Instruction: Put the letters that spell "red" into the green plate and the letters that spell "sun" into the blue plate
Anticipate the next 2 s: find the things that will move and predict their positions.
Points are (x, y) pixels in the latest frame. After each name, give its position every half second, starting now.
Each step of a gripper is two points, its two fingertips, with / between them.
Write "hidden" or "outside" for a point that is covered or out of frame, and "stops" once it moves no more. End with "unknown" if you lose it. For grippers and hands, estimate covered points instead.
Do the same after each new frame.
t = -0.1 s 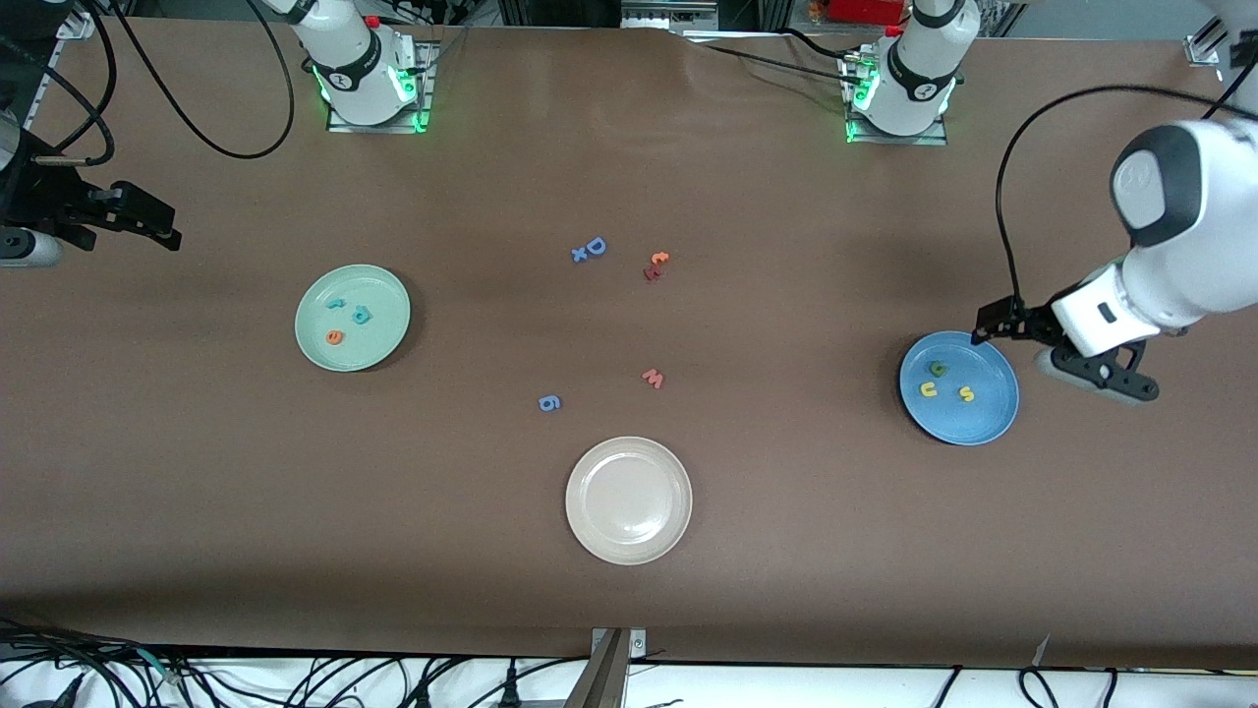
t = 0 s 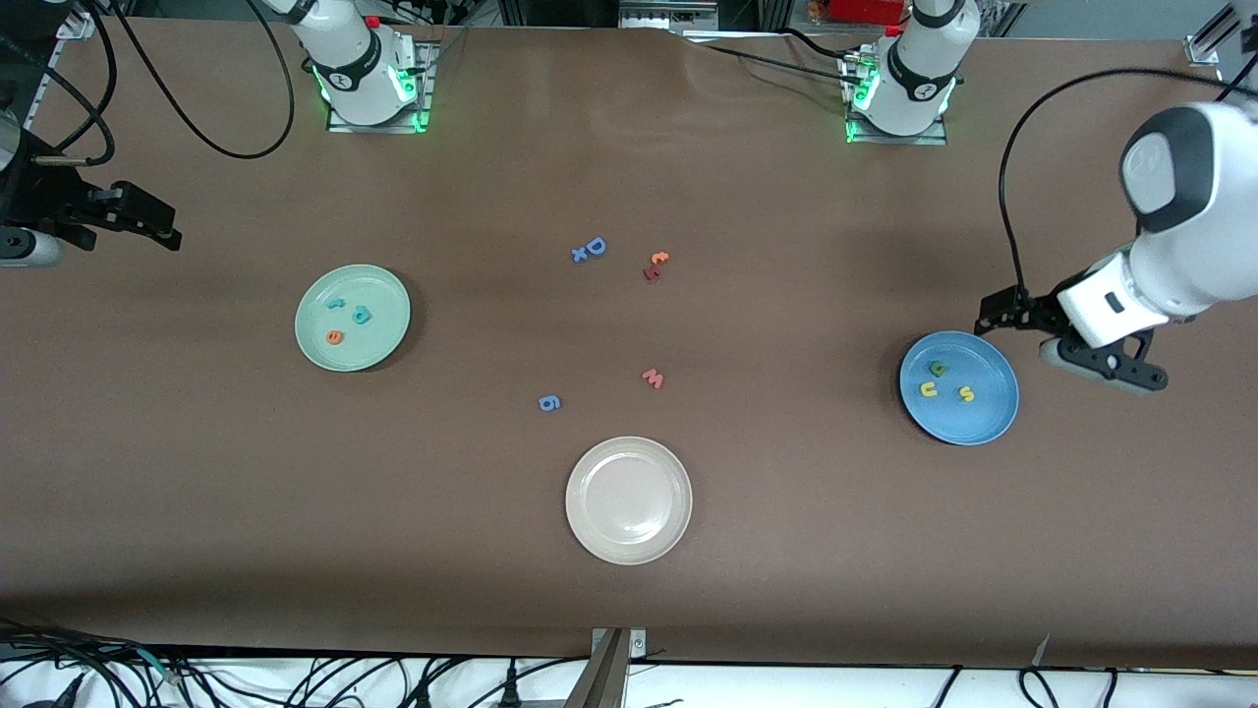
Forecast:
robot's left gripper: (979, 328)/(1038, 348) (961, 288)/(1034, 299) (1014, 303)/(1091, 303) (1036, 276)/(1112, 273) (1035, 255)/(1113, 253)

